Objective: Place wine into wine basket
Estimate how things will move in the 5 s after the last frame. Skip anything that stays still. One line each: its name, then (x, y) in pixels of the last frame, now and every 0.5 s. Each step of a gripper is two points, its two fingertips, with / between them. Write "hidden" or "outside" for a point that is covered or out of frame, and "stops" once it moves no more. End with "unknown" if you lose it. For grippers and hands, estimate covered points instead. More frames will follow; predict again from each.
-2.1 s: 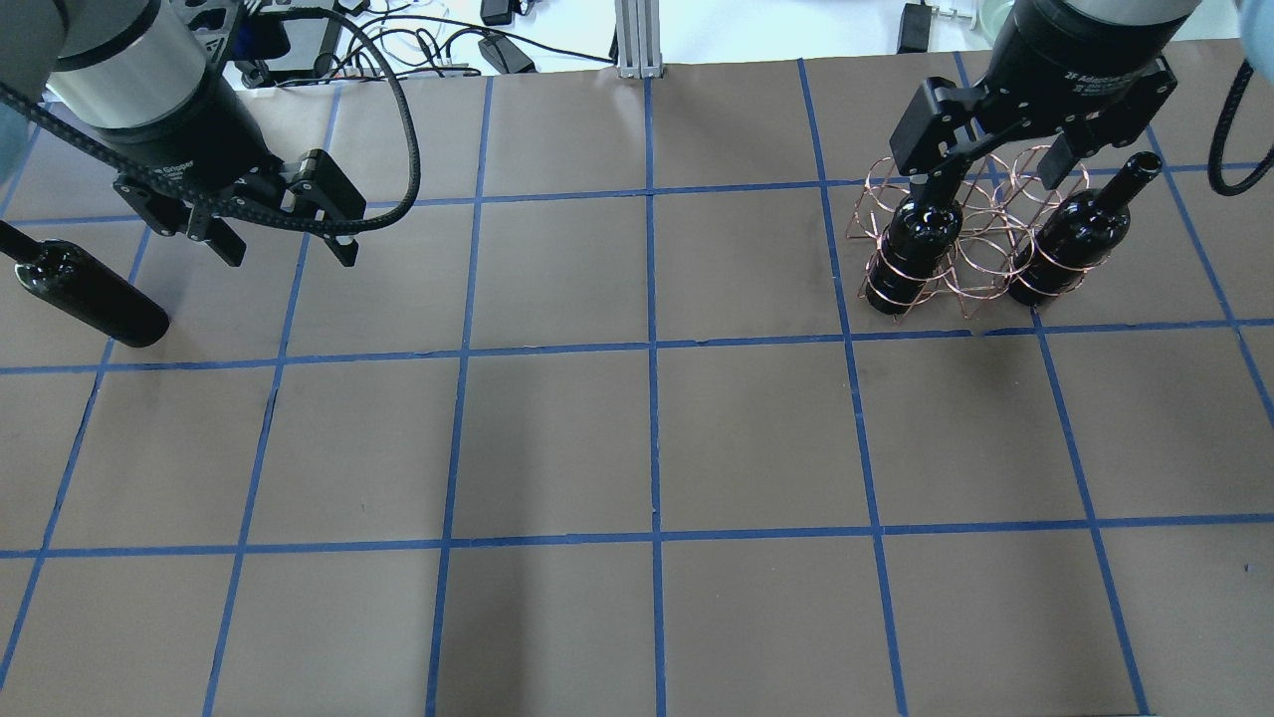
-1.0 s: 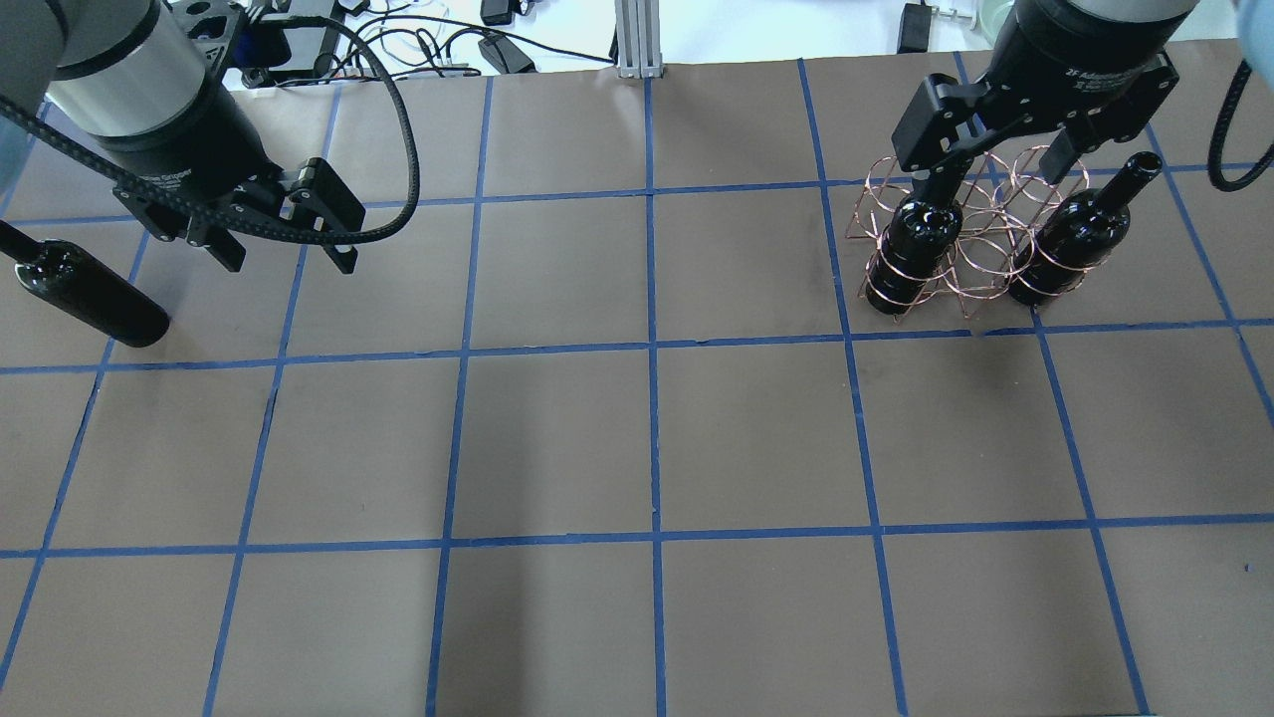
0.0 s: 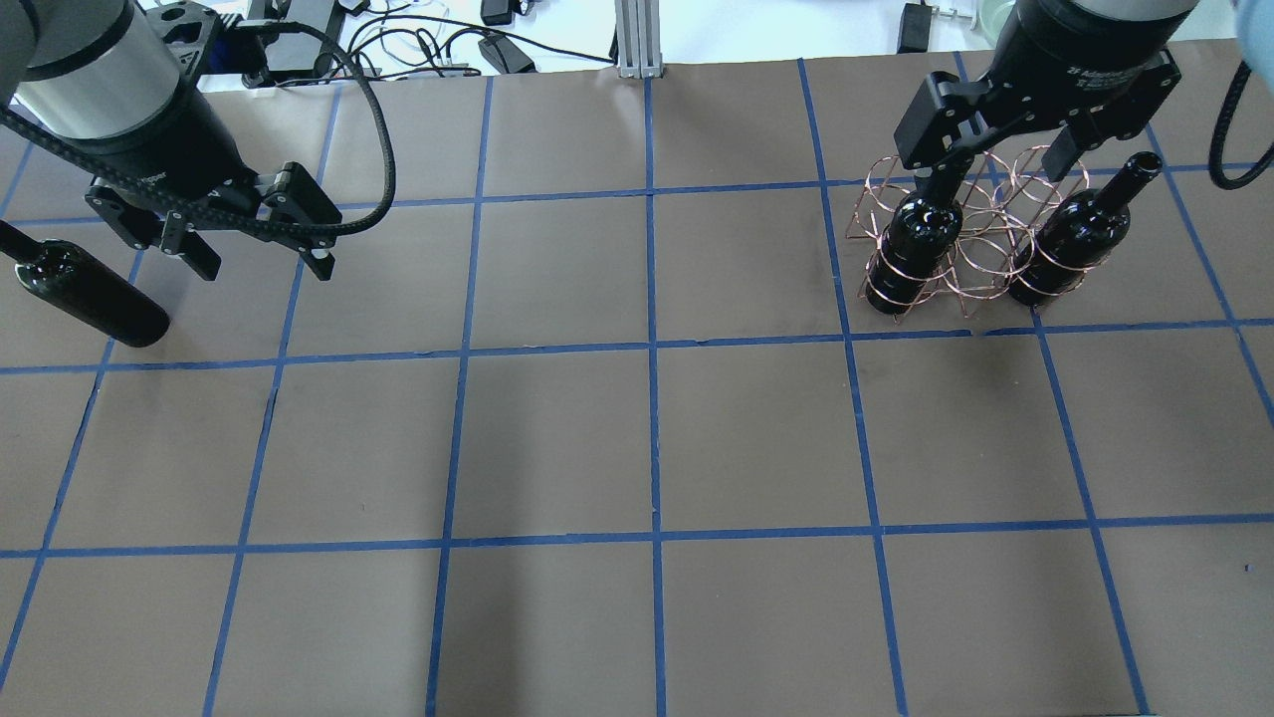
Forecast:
robot's left gripper: (219, 272)/(325, 272) (100, 246)/(203, 241) outside/(44, 238) outside outside/(7, 209) outside/(38, 214) outside/(43, 224) outside/(39, 227) (1, 235)/(28, 235) outside/(23, 240) (8, 232)/(34, 231)

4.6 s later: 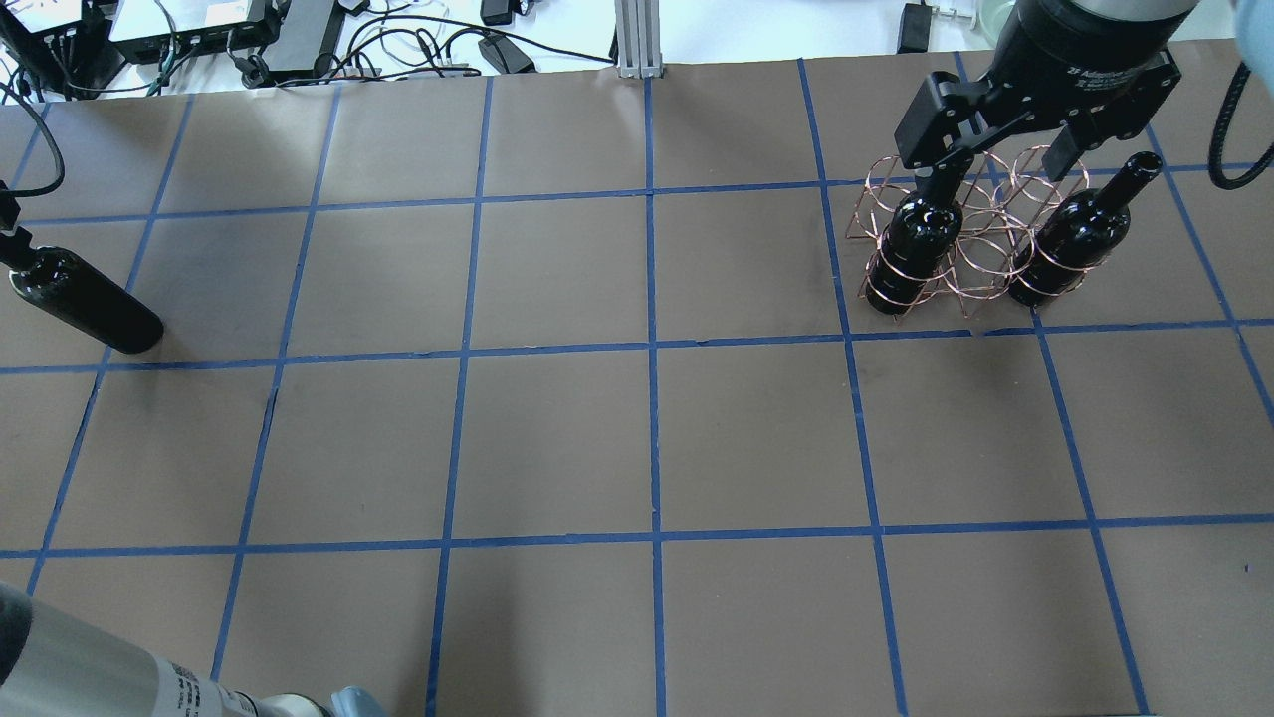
dark wine bottle: (80, 295) (103, 280) (181, 257) (278, 265) (376, 302) (409, 341) (429, 379) (449, 417) (454, 430) (454, 441) (455, 461)
robot's left gripper: outside/(22, 240) (15, 227)/(42, 227) (105, 196)/(132, 197) (215, 203)/(243, 204) (324, 246)/(352, 245) (387, 296)/(417, 296) (398, 357)/(429, 357) (406, 370)/(437, 370) (407, 373)/(438, 373) (398, 378)/(444, 377) (361, 354)/(452, 350)
robot's right gripper: (925, 187)/(1046, 172) (927, 187)/(1047, 171) (928, 186)/(1048, 170) (930, 185)/(1051, 170) (931, 185)/(1052, 169) (932, 184)/(1053, 169) (934, 185)/(1056, 169) (934, 186)/(1055, 170) (956, 187)/(1081, 167) (960, 187)/(1087, 168) (931, 191)/(1054, 177)

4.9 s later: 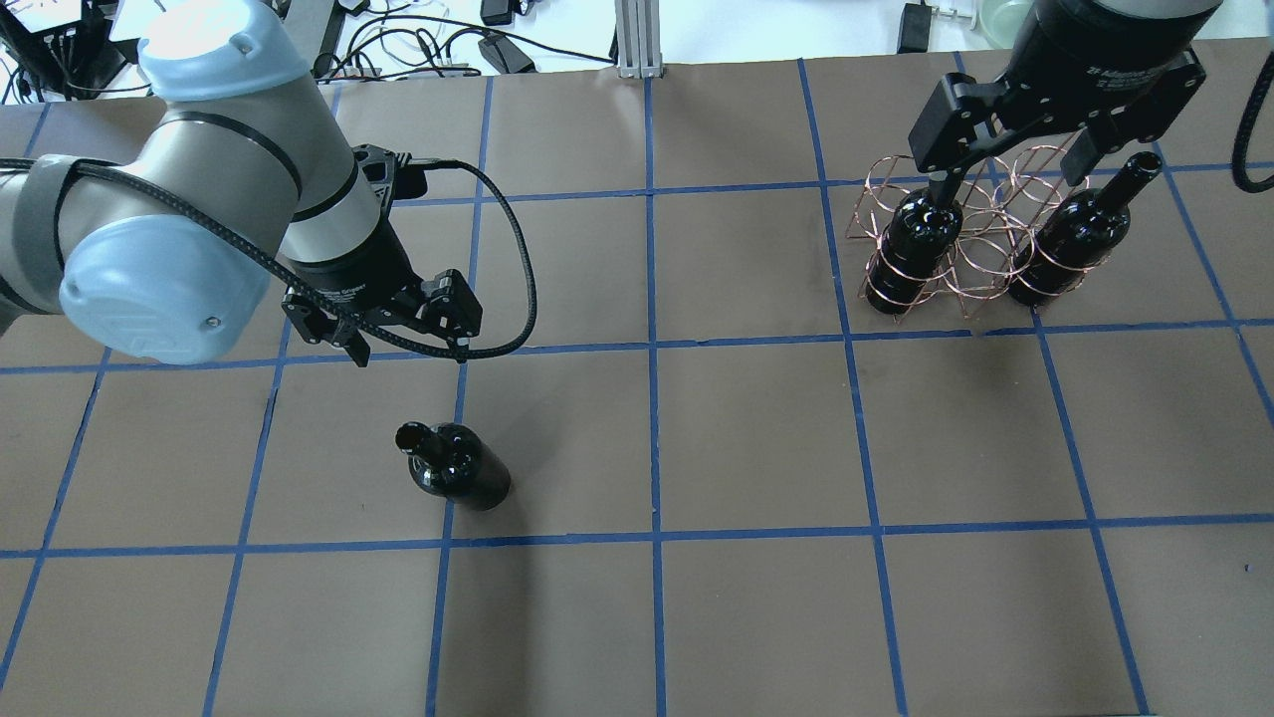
robot's left gripper: (371, 362)/(457, 359) (283, 309)/(381, 301) (104, 244)/(209, 227) outside/(95, 252) outside/(92, 268) outside/(97, 274) outside/(102, 272) (3, 286)/(108, 272) (13, 288)/(118, 276) (19, 293)/(124, 281) (38, 289)/(142, 280)
robot's right gripper: (940, 191)/(1065, 175) (923, 186)/(1045, 173) (910, 172)/(1032, 161) (756, 205)/(874, 198) (542, 271)/(656, 273) (414, 346)/(519, 356) (372, 386)/(470, 398) (374, 419)/(467, 427) (384, 427)/(468, 432) (398, 428)/(454, 431) (408, 429)/(441, 432)

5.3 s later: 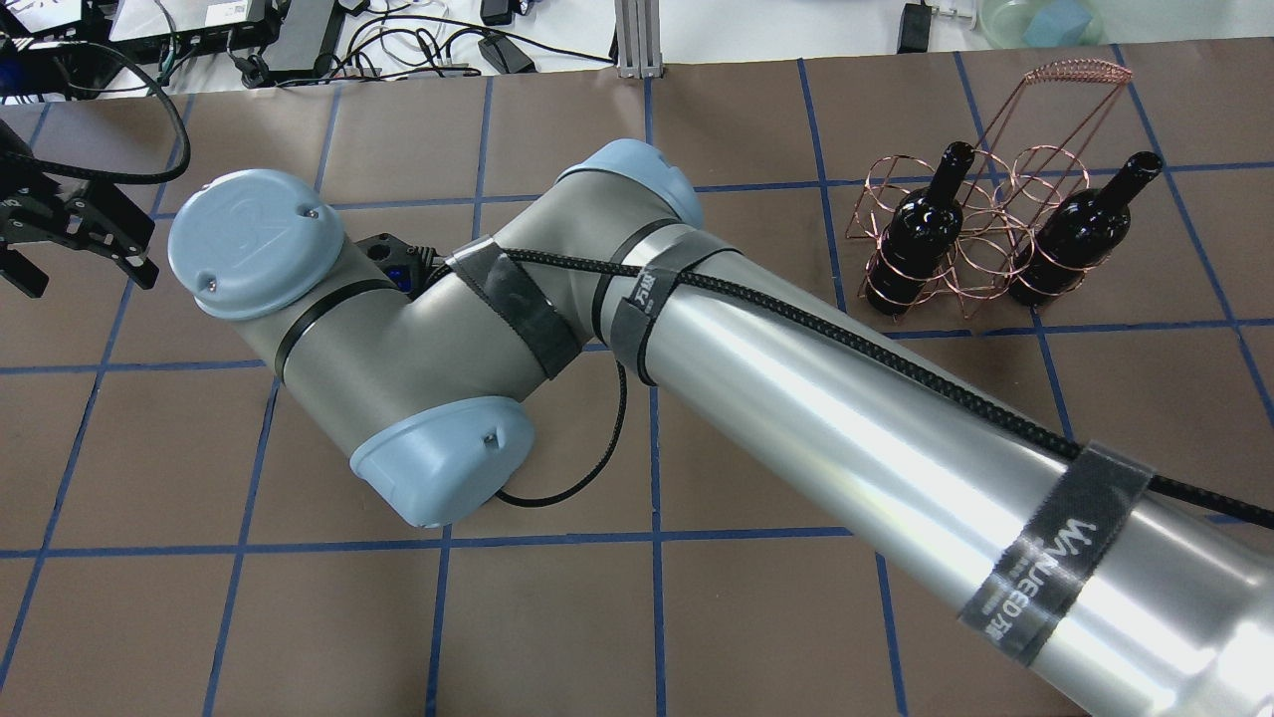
dark wine bottle: hidden hidden (627, 349) (866, 297) (1037, 255) (1080, 207) (1056, 184) (1039, 180) (1034, 182) stops
robot's left gripper: (46, 288)/(149, 281) (64, 283)/(167, 276) (143, 274)/(248, 260) (217, 272)/(323, 264) (233, 274)/(337, 267) stops
robot's right gripper: (409, 425)/(442, 427) (444, 367)/(479, 370) (593, 293)/(632, 293) (861, 230)/(905, 224) (1093, 190)/(1138, 178) (1126, 123)/(1165, 111) (1099, 109)/(1134, 99) (1078, 107)/(1112, 98) (1075, 111)/(1107, 101) (1071, 114)/(1103, 105) (1068, 119)/(1100, 110)

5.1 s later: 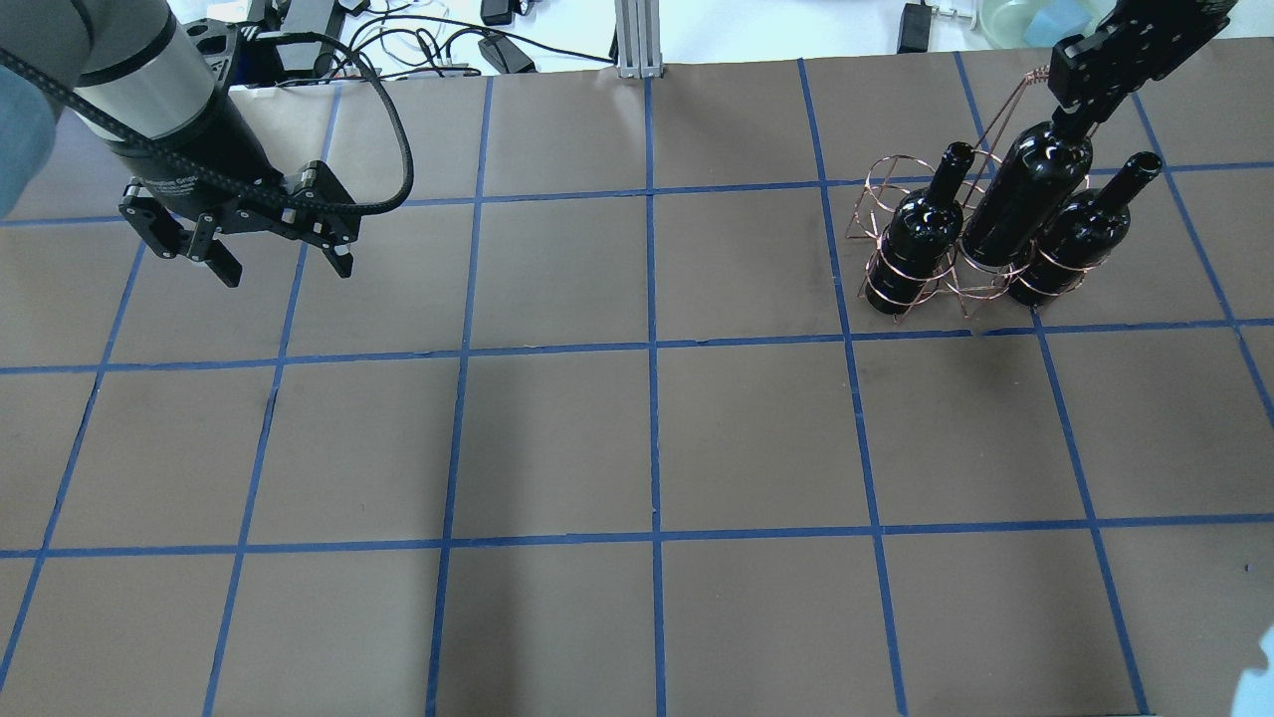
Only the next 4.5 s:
dark wine bottle: (1029, 189) (1017, 207) (1005, 224) (998, 238) stops
robot's right gripper: (1068, 120)/(1099, 110) (1051, 138)/(1081, 129) (1037, 161)/(1065, 152) (1022, 185)/(1049, 177) (1014, 182)/(1055, 170) (1030, 131)/(1118, 106) (1048, 107)/(1157, 89) (944, 142)/(1068, 142) (890, 176)/(1012, 174) (892, 176)/(1013, 170)

